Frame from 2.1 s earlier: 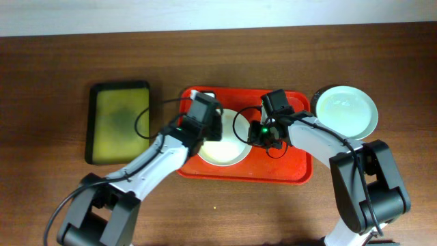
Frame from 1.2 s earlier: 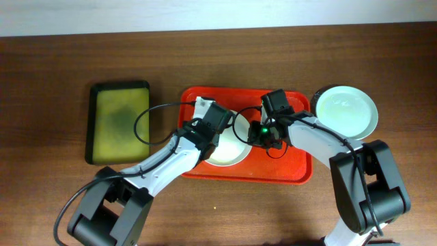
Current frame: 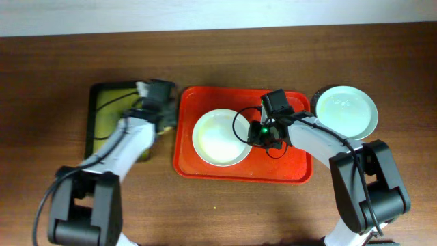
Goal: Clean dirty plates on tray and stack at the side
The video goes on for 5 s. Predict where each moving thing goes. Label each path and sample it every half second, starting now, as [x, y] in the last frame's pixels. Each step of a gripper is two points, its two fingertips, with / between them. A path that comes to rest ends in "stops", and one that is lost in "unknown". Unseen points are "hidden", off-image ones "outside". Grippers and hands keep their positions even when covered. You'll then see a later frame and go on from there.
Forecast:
white plate: [223, 137] [223, 137] [229, 129] [253, 97] [271, 84] [264, 93] [262, 105] [290, 107] [317, 109] [345, 111] [344, 111]
green and yellow sponge: [165, 122] [130, 126] [123, 126] stops
robot's left gripper: [156, 115]/[156, 115] [119, 120]/[124, 117] [95, 112]/[125, 94] stops
robot's right gripper: [252, 141]/[252, 141] [252, 141]/[252, 141] [259, 134]/[259, 134] [260, 81]/[260, 81] [271, 72]/[271, 72] [269, 77]/[269, 77] [277, 86]/[277, 86] [365, 104]/[366, 104] [380, 115]/[380, 115] [363, 108]/[392, 127] [352, 133]/[390, 151]

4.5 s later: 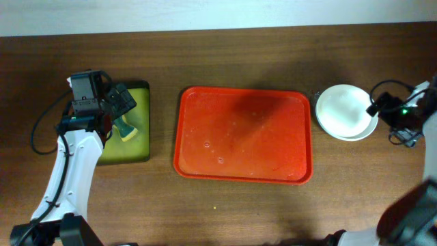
robot's left gripper: [95, 113]/[125, 94] [95, 113]/[125, 94] [95, 113]/[125, 94] [95, 113]/[125, 94] [95, 113]/[125, 94] [95, 113]/[125, 94] [95, 113]/[125, 94] [95, 113]/[125, 94] [94, 116]/[124, 98] [90, 117]/[133, 123] [97, 139]/[139, 139]
robot's right gripper: [363, 108]/[392, 127] [352, 133]/[390, 151] [349, 142]/[386, 160] [327, 159]/[368, 163] [308, 150]/[343, 149] [304, 143]/[337, 141] [309, 143]/[342, 144] stops

